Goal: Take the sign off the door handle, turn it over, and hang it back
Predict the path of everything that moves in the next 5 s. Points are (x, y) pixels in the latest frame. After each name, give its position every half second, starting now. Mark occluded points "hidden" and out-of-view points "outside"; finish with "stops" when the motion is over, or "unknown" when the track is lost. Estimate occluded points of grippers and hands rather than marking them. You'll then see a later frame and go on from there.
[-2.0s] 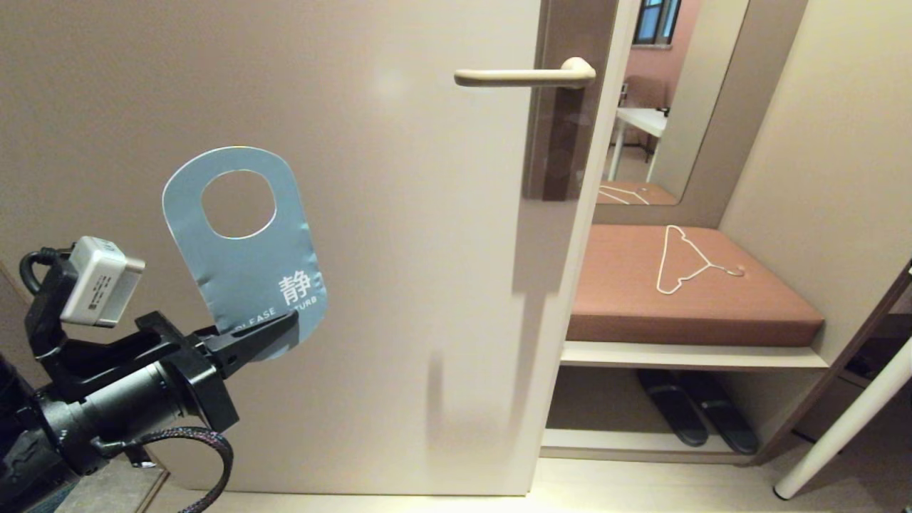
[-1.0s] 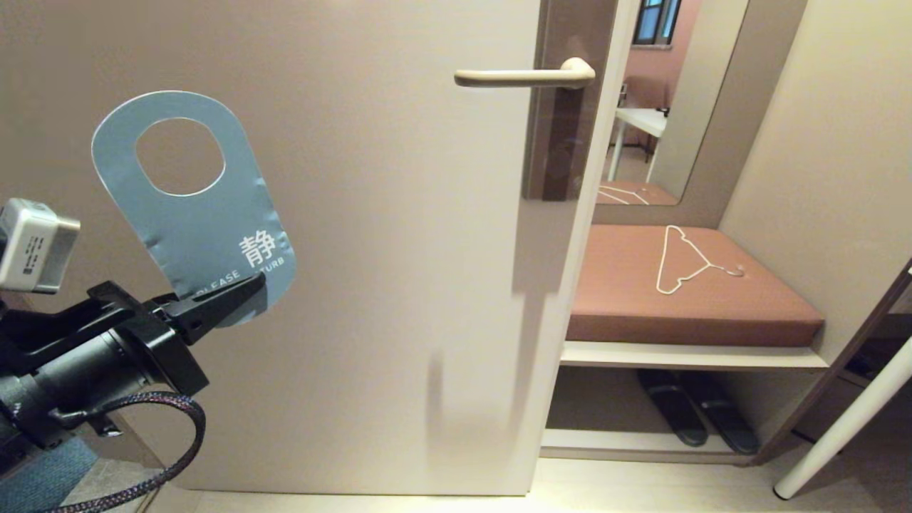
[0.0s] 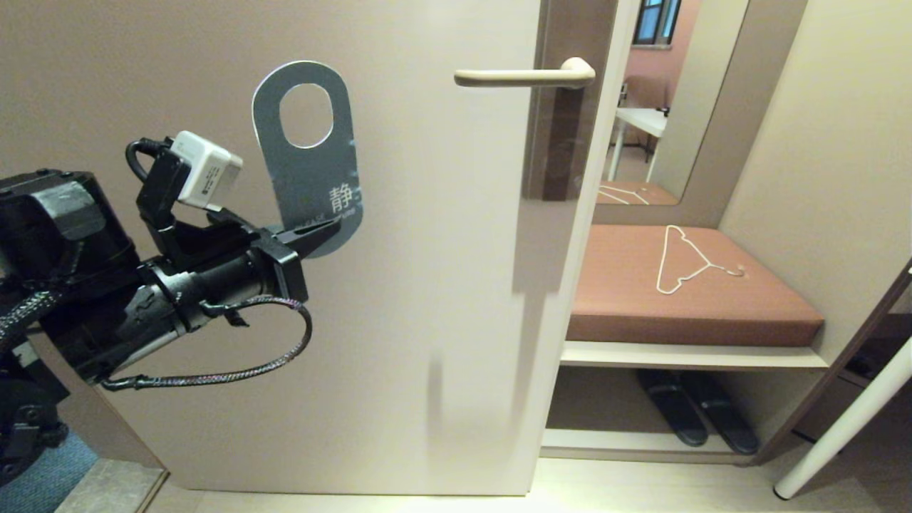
door hanger sign: (309, 160) (348, 126) (384, 127) (402, 124) (413, 117) (420, 110) (443, 113) (467, 124) (470, 126) (486, 128) (502, 131)
robot's left gripper: (316, 233) (353, 194) (385, 190) (404, 186) (408, 181) (411, 171) (430, 174) (445, 182) (447, 184) (467, 191) (479, 187)

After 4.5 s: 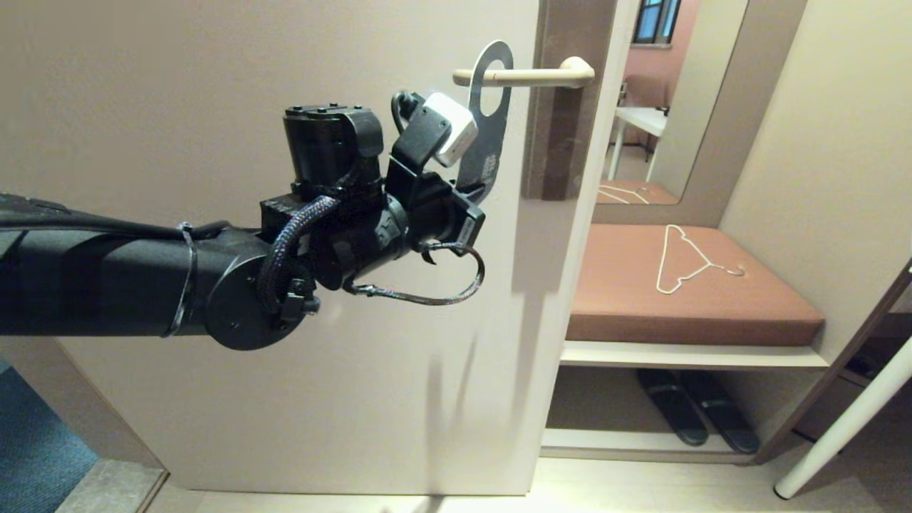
door hanger sign: (484, 128) (501, 130) (517, 133) (531, 127) (537, 136) (540, 137) (537, 138) (537, 138) (537, 138) (544, 137) (551, 135)
robot's left gripper: (466, 191) (478, 186) (494, 191) (514, 186) (530, 191) (522, 203) (465, 207) (437, 206) (464, 176) (507, 164) (541, 157)

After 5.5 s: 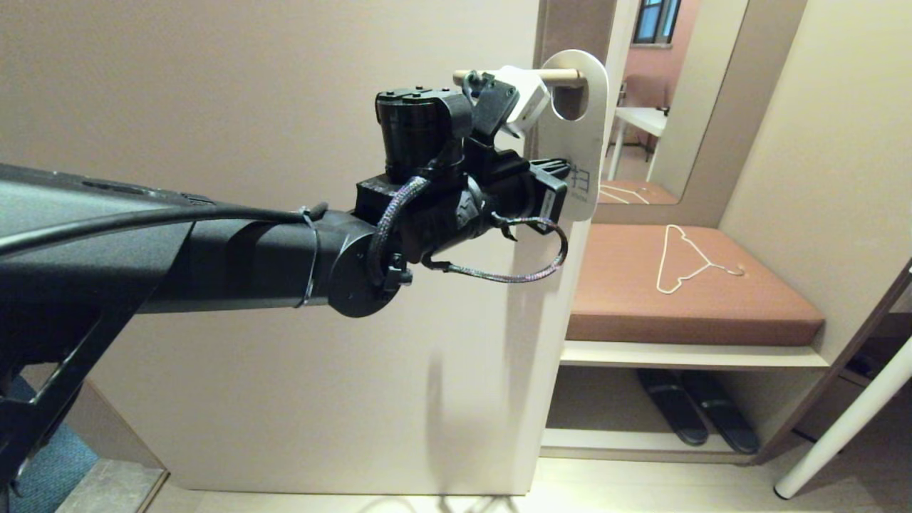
robot's left gripper: (549, 172) (570, 164) (575, 168) (577, 182) (516, 288) (294, 382) (130, 413) (39, 459) outside outside outside

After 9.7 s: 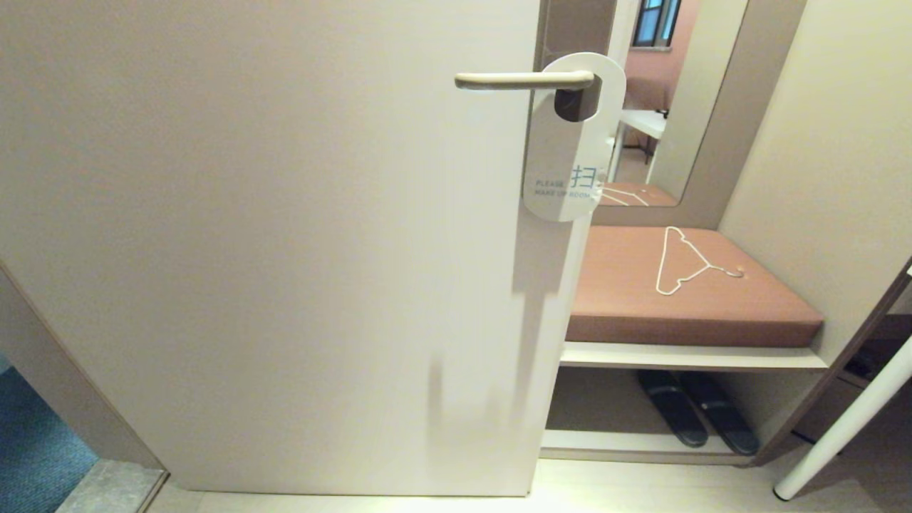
robot's right gripper: outside outside outside outside (895, 220) (832, 208) (763, 183) (714, 165) (689, 172) (675, 180) (655, 187)

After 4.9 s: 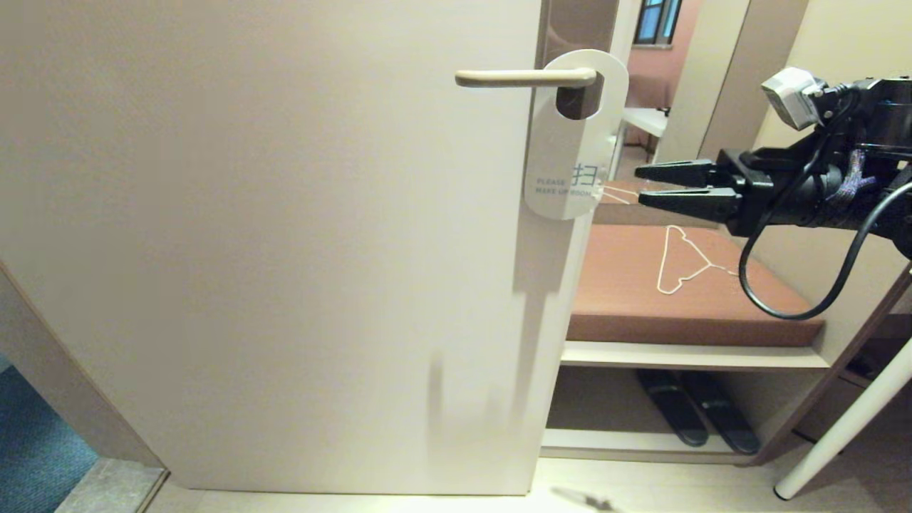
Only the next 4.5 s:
robot's right gripper: (662, 185) (638, 191) (625, 183) (605, 173) (593, 180) (588, 182) (587, 182) (586, 171) (583, 163) (587, 160)

